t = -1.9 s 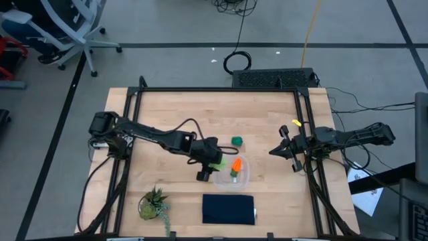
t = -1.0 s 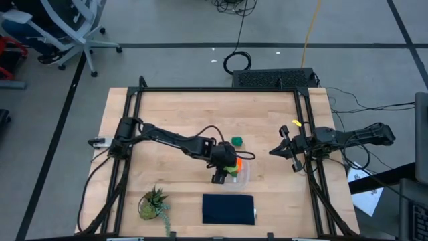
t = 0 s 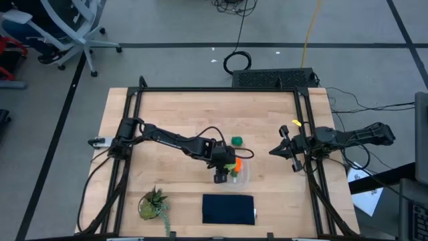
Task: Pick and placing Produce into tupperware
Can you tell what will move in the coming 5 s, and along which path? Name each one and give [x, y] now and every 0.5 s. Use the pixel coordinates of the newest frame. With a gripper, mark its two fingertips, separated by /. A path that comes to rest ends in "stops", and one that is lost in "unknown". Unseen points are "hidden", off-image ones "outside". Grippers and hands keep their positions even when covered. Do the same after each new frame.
robot's left gripper: [229, 161]/[229, 170] [227, 162]/[227, 173] [227, 163]/[227, 173] [227, 164]/[227, 174] [228, 165]/[228, 177] [229, 161]/[227, 174] [223, 164]/[223, 165] [221, 149]/[221, 149] [212, 143]/[212, 143] [196, 136]/[196, 136] [182, 139]/[182, 139]

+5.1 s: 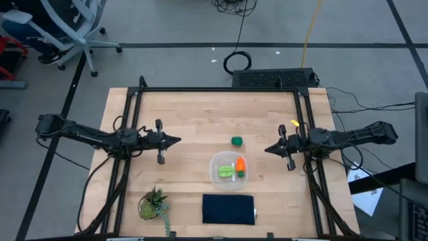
robot's right gripper: [265, 150]/[265, 150] [261, 143]/[261, 143] [256, 132]/[256, 132] [245, 129]/[245, 129] [238, 128]/[238, 128] [236, 131]/[236, 131] [235, 137]/[235, 132] [237, 142]/[238, 130] [236, 143]/[237, 131] stops

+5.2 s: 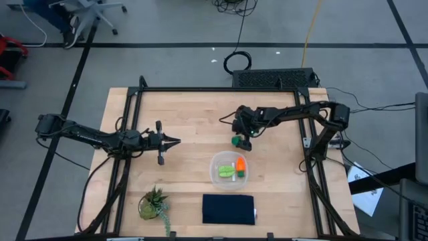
dark green toy pepper: [237, 141] [236, 142] [236, 143] [235, 142] [233, 140] [233, 135] [236, 133] [231, 145] [227, 151] [224, 158] [223, 162]
robot's right gripper: [235, 146]/[235, 135] [234, 147]/[235, 138] [234, 147]/[234, 140] [233, 146]/[233, 139] [232, 144]/[232, 137] [232, 138]/[232, 131] [235, 137]/[235, 130] [231, 149]/[230, 141] [228, 155]/[226, 147] [223, 163]/[221, 154] [223, 167]/[221, 159]

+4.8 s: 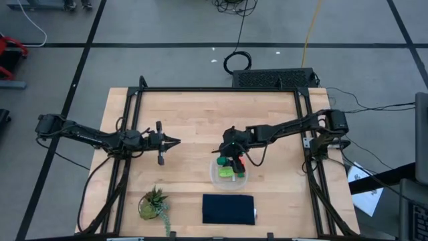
robot's left gripper: [181, 141]/[181, 142] [181, 141]/[181, 142] [181, 141]/[181, 142] [181, 141]/[181, 142] [181, 141]/[181, 142] [181, 141]/[181, 143] [181, 141]/[181, 143] [181, 141]/[181, 142] [181, 141]/[181, 143] [176, 142]/[176, 144] [172, 143]/[172, 145]
robot's right gripper: [223, 166]/[221, 157] [223, 168]/[221, 160] [224, 168]/[222, 160] [226, 168]/[223, 160] [225, 167]/[223, 159] [226, 168]/[224, 159] [227, 168]/[224, 159] [226, 164]/[223, 155] [225, 160]/[225, 160] [231, 148]/[231, 148] [255, 140]/[255, 140]

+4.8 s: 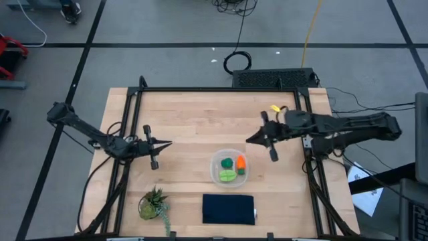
robot's right gripper: [247, 141]/[247, 141] [261, 138]/[261, 138] [269, 140]/[269, 140] [269, 141]/[269, 141] [273, 142]/[273, 142] [273, 147]/[273, 147] stops

